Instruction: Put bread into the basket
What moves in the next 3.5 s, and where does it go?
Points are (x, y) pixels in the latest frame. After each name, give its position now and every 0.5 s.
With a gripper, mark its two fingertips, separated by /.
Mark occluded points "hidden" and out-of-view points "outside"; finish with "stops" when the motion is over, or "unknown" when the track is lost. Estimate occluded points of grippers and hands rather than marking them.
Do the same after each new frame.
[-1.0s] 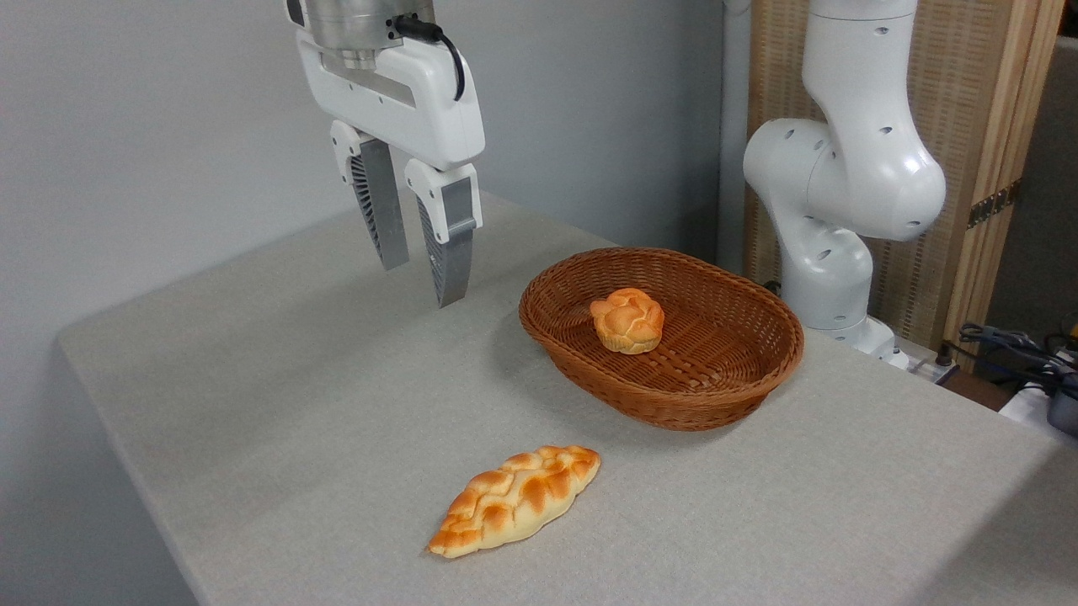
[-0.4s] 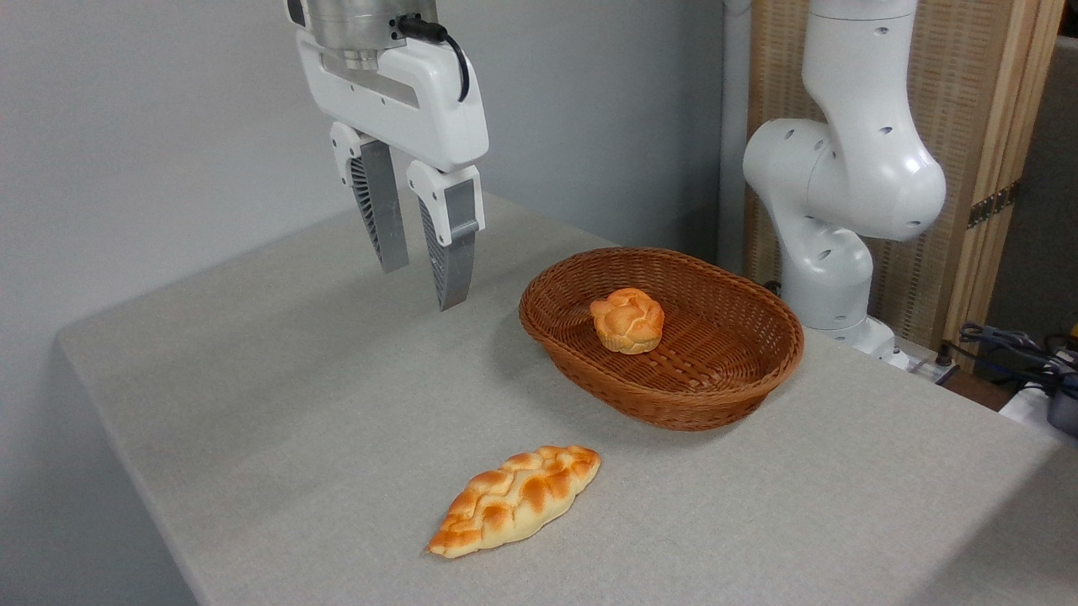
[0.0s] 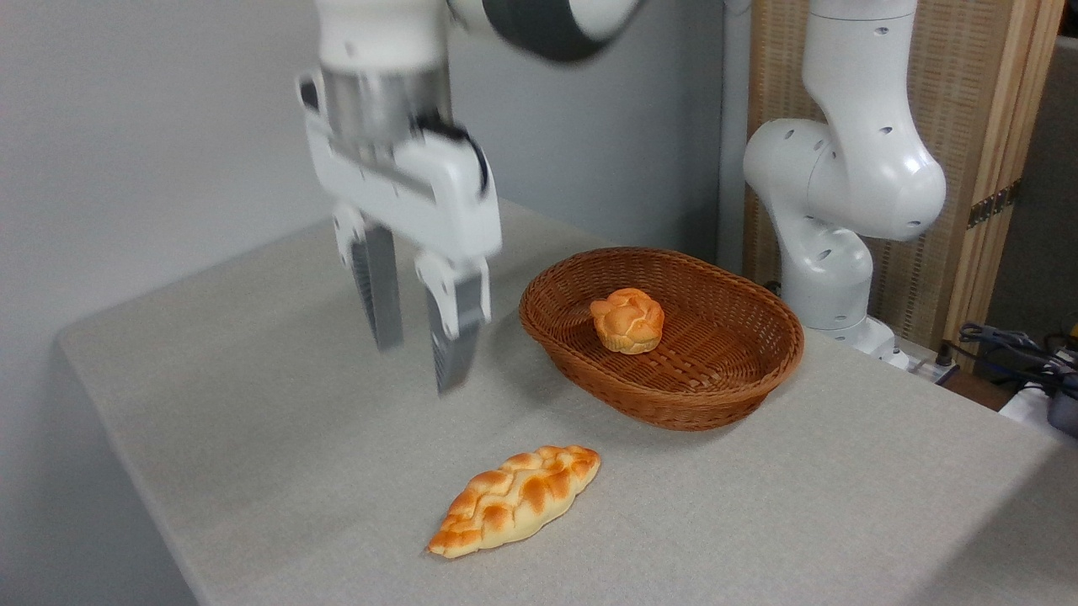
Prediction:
long braided bread loaf: (515, 500) (515, 500) (515, 500) (514, 493) (590, 264) (636, 298) (664, 337) (667, 345)
robot gripper: (391, 347)/(451, 391) (485, 475)/(546, 515) (490, 476)/(552, 525) (510, 483)/(537, 507) (581, 259)/(606, 278) (630, 294)/(653, 313) (650, 317)/(683, 340) (512, 273)/(559, 310)

